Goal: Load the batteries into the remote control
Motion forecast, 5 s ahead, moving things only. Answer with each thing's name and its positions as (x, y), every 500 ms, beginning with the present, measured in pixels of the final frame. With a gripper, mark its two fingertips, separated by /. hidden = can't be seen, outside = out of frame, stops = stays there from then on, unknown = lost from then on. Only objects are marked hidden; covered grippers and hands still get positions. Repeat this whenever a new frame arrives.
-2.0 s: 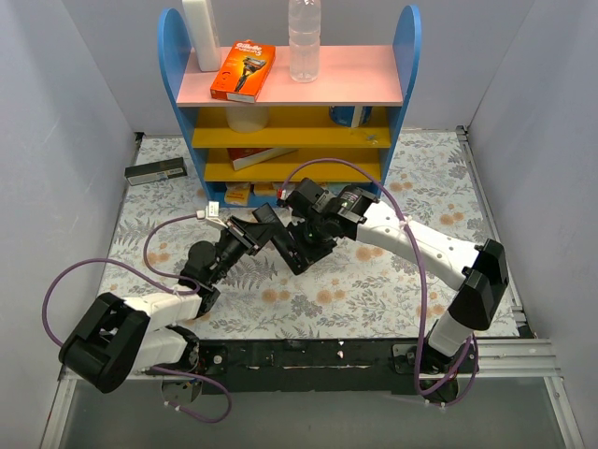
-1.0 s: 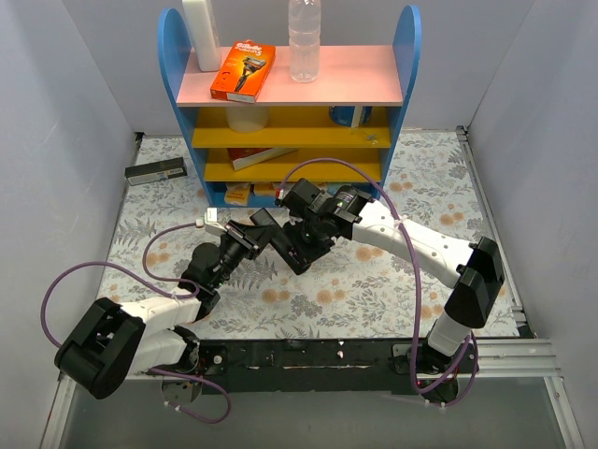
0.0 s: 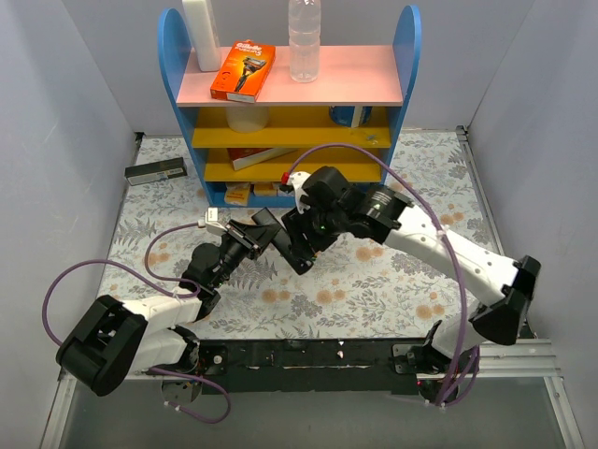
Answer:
black remote control: (283, 241) (287, 246) (289, 245) (291, 244) (292, 243) (293, 243) (292, 242) (290, 241) (286, 241) (267, 245) (249, 248)
robot's left gripper: (278, 226)/(279, 224) (284, 231)/(285, 229) (290, 230)/(291, 228) (292, 228)/(293, 226) (294, 226)/(294, 225) (294, 227)/(295, 225) (293, 227)/(294, 225) (291, 226)/(292, 224) (290, 226)/(291, 224) (289, 230)/(290, 228) (255, 237)/(258, 235)
robot's right gripper: (293, 254)/(307, 242) (309, 267)/(311, 250) (315, 274)/(314, 261) (313, 277)/(311, 266) (312, 274)/(311, 267) (309, 270)/(308, 266) (309, 269)/(309, 268) (307, 267)/(307, 266) (303, 257)/(303, 257) (300, 254)/(301, 250) (308, 277)/(315, 257)

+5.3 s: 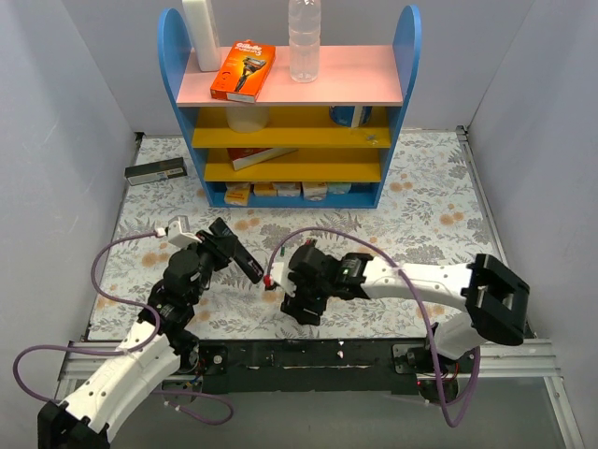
black remote control: (236, 251) (228, 253) (232, 257) (236, 258) (236, 258) (242, 263) (251, 271) (257, 277) (259, 279) stops
black battery cover: (295, 345) (295, 345) (295, 345) (295, 345) (296, 346) (306, 326) (320, 301) (324, 296) (323, 296) (323, 296) (328, 291)
black battery: (252, 268) (245, 271) (250, 276) (252, 277) (253, 277) (258, 282) (265, 291) (268, 298) (269, 300) stops
robot's left gripper: (230, 237)/(234, 235) (219, 242)/(223, 240) (227, 243)/(231, 240) (230, 244)/(234, 242) (230, 244)/(234, 242) (232, 245)/(235, 243) (252, 262)/(255, 260) (255, 262)/(258, 260) (258, 265)/(261, 263) stops
robot's right gripper: (299, 322)/(302, 301) (304, 352)/(303, 330) (315, 354)/(315, 334) (305, 352)/(305, 335) (307, 348)/(306, 346) (311, 331)/(311, 331) (330, 298)/(330, 298) (321, 293)/(329, 282) (313, 287)/(320, 277) (317, 291)/(321, 282) (317, 288)/(318, 286)

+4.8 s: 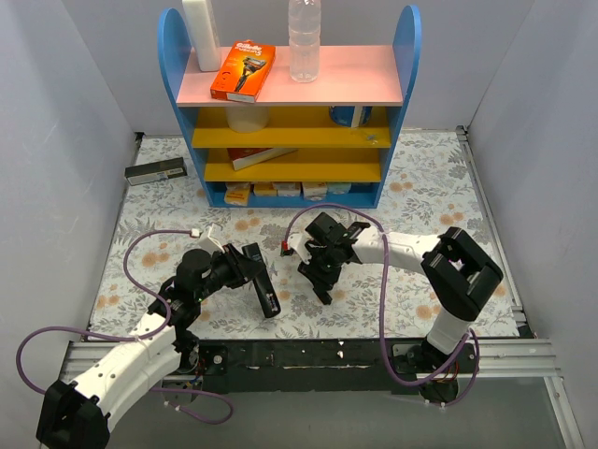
black battery cover: (323, 296) (328, 291) (329, 291) (330, 291) (330, 291) (331, 292) (329, 295) (323, 287) (319, 278) (316, 271) (310, 261)
robot's left gripper: (261, 265)/(264, 264) (262, 265)/(265, 263) (262, 264)/(265, 263) (262, 264)/(265, 263) (262, 265)/(265, 263) (263, 265)/(266, 264) (263, 266)/(266, 264) (265, 268)/(268, 267) (253, 277)/(262, 270) (227, 277)/(246, 256) (257, 249)/(278, 250)
robot's right gripper: (317, 291)/(319, 284) (319, 286)/(319, 286) (325, 272)/(326, 270) (328, 284)/(335, 271) (335, 297)/(344, 289) (336, 299)/(342, 294) (336, 293)/(336, 293) (329, 272)/(329, 272) (328, 271)/(328, 271) (326, 267)/(326, 267) (316, 246)/(316, 246)

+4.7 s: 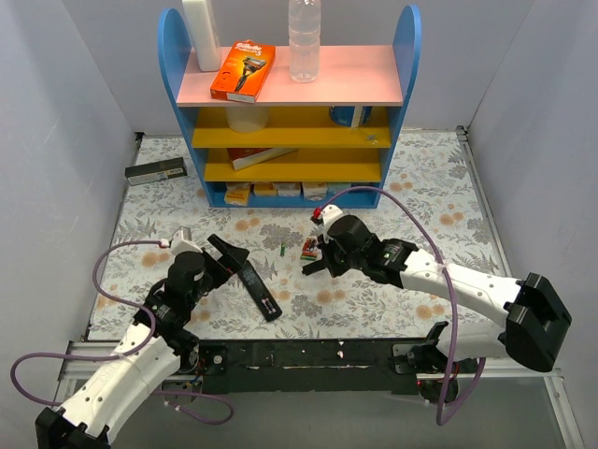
black battery cover: (314, 268) (308, 257) (302, 247) (299, 244) (297, 249) (296, 250) (293, 250) (292, 251) (293, 254) (302, 249) hidden
robot's left gripper: (225, 267)/(247, 250) (274, 249)/(293, 258) (287, 245)/(298, 252) (294, 245)/(296, 246) (293, 249)/(294, 252) (293, 243)/(294, 247) (293, 245)/(294, 249) (293, 246)/(294, 250) (285, 235)/(292, 257) (273, 237)/(294, 241) (284, 241)/(294, 225)
robot's right gripper: (323, 261)/(323, 261) (312, 242)/(312, 242) (308, 239)/(308, 239) (307, 240)/(307, 240) (296, 240)/(315, 222) (289, 247)/(300, 237) (290, 250)/(294, 245) (290, 252)/(292, 250) (292, 252)/(292, 252) (304, 246)/(304, 246) (303, 238)/(303, 238)

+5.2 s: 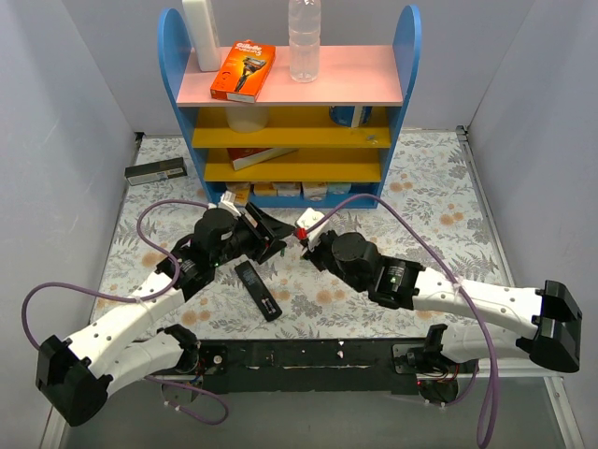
black battery cover: hidden hidden (298, 245) (296, 246) (296, 255) (302, 255) (307, 246) (309, 244) (308, 252) (306, 262) hidden
robot's left gripper: (285, 242)/(295, 228) (287, 240)/(293, 231) (287, 242)/(290, 238) (287, 243)/(289, 240) (286, 255)/(288, 253) (297, 253)/(299, 250) (304, 245)/(306, 242) (307, 241)/(309, 239) (303, 247)/(307, 242) (248, 251)/(267, 230) (194, 265)/(216, 241)
robot's right gripper: (302, 236)/(302, 236) (297, 240)/(297, 240) (296, 242)/(296, 242) (289, 248)/(298, 238) (294, 259)/(311, 232) (308, 270)/(314, 241) (306, 270)/(311, 243) (305, 257)/(308, 242) (304, 257)/(306, 247) (299, 292)/(303, 284) (266, 308)/(273, 300)

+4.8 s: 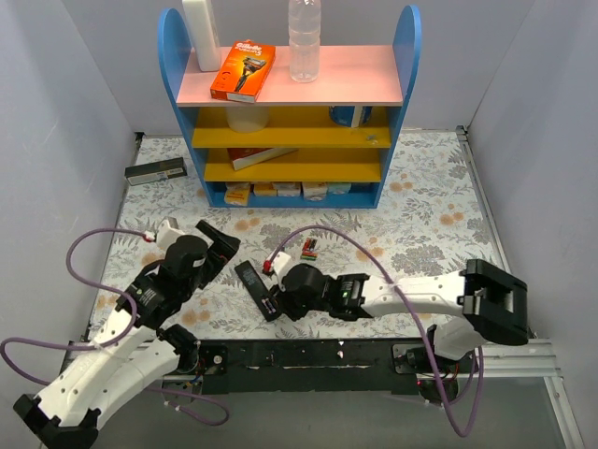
robot's left gripper: (215, 263)/(236, 239) (187, 267)/(210, 245) stops
robot's right gripper: (279, 307)/(284, 299) (258, 298)/(266, 292) (261, 298)/(269, 293) (263, 298)/(271, 293) (260, 298)/(269, 293) (262, 300)/(270, 294) (263, 301)/(271, 296) (262, 301)/(270, 296) (262, 302)/(270, 297) (261, 303)/(270, 297) (257, 306)/(273, 294)

